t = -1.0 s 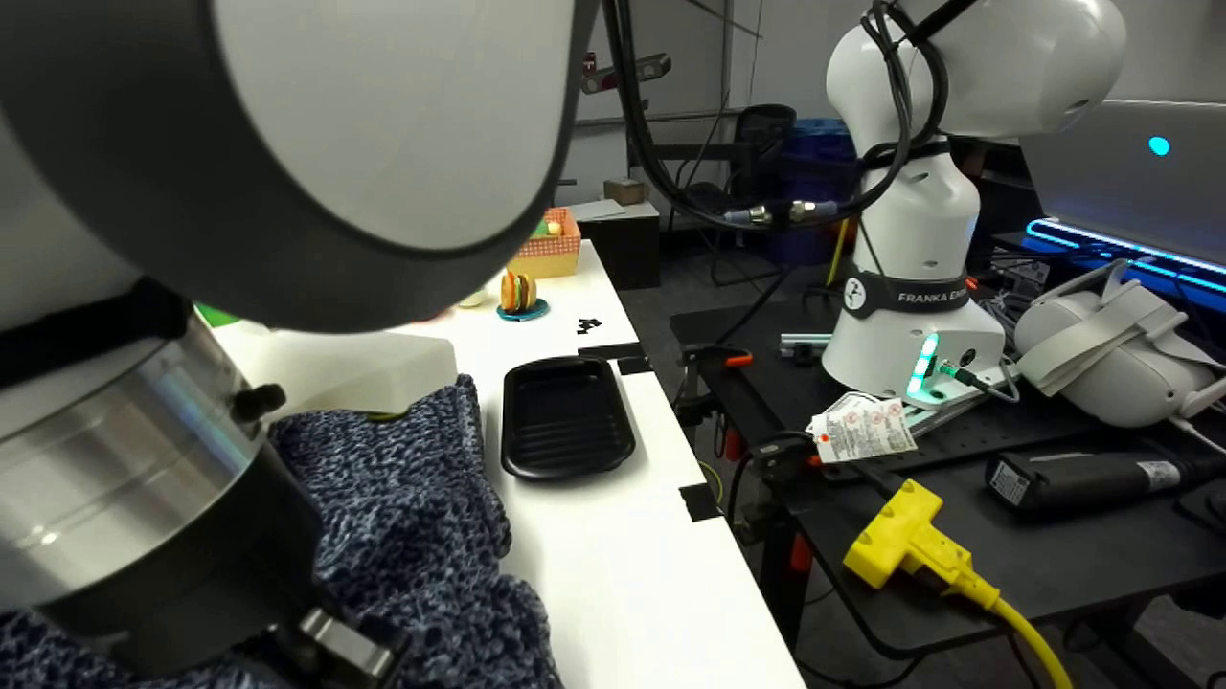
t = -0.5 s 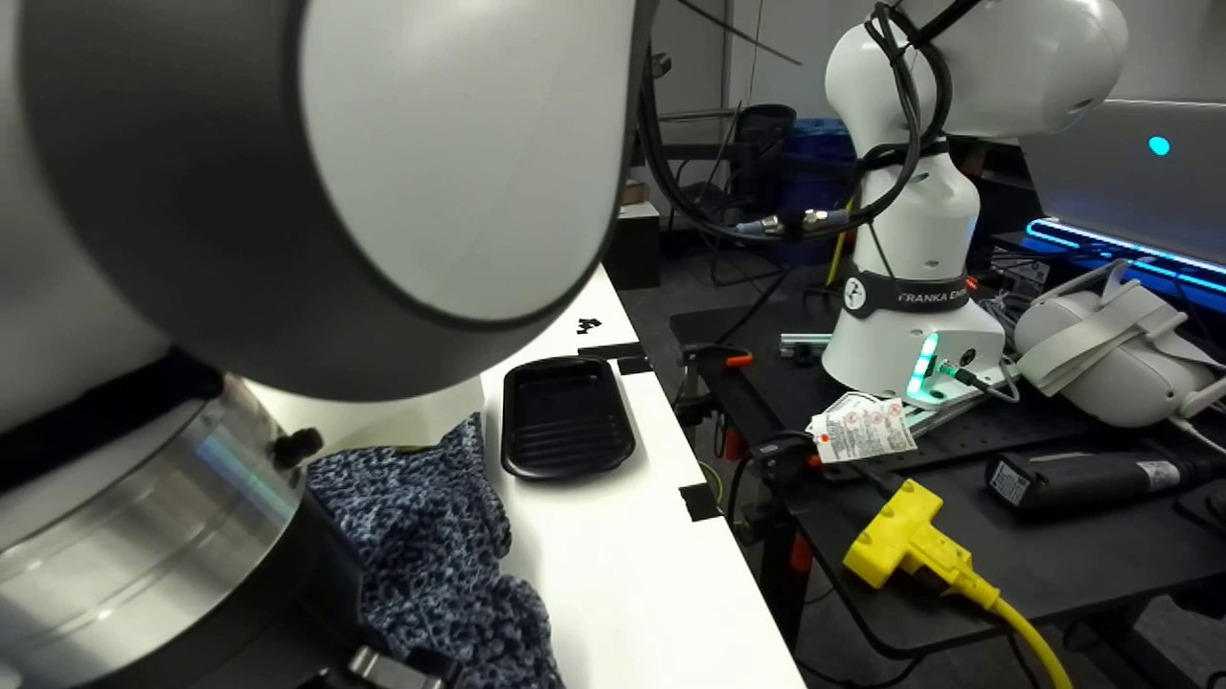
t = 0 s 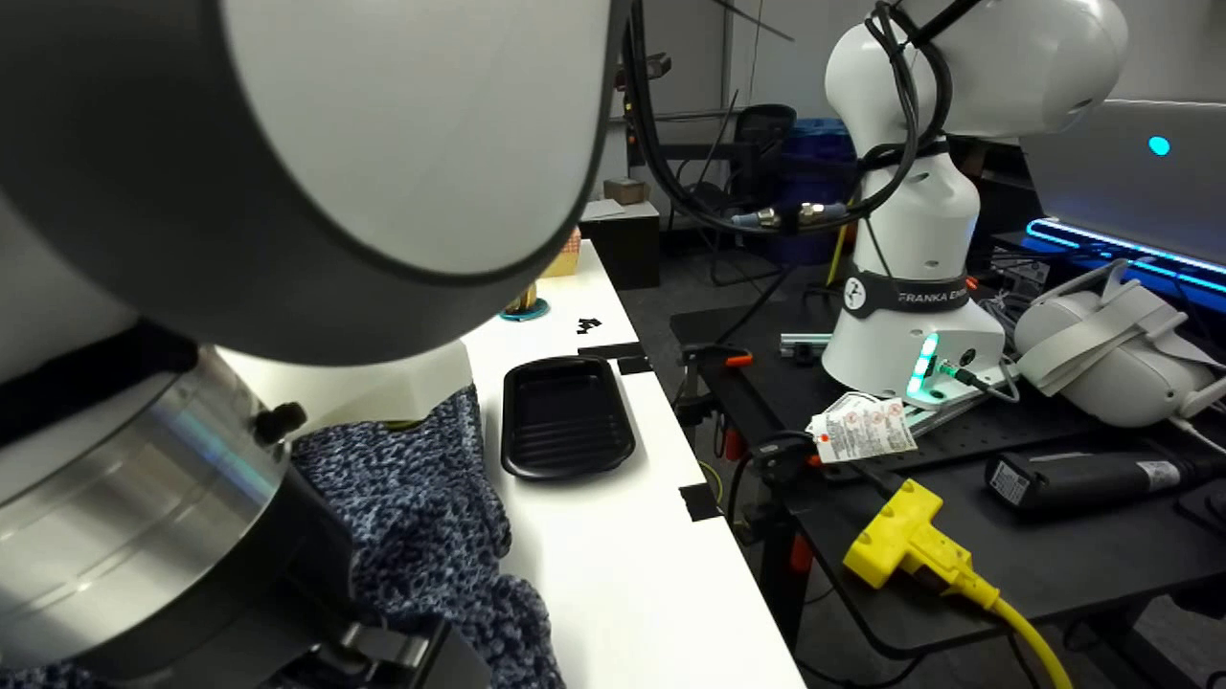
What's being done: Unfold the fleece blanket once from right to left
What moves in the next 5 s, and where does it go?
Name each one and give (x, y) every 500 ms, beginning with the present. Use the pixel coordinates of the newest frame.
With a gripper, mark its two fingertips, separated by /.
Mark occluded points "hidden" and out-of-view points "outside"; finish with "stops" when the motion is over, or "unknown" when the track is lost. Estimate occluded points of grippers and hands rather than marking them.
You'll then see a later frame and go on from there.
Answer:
dark blue speckled fleece blanket: (316, 572) (304, 564) (291, 555) (286, 551) (281, 546) stops
black robot gripper: (456, 687)/(433, 687) (398, 656)/(383, 648) (341, 624)/(333, 607) (309, 551)/(307, 537) (278, 479)/(282, 468) (273, 426)/(280, 417) (320, 413)/(328, 404) (355, 401)/(366, 391) (325, 386)/(339, 371) (278, 370)/(289, 355) (303, 379)/(312, 362)

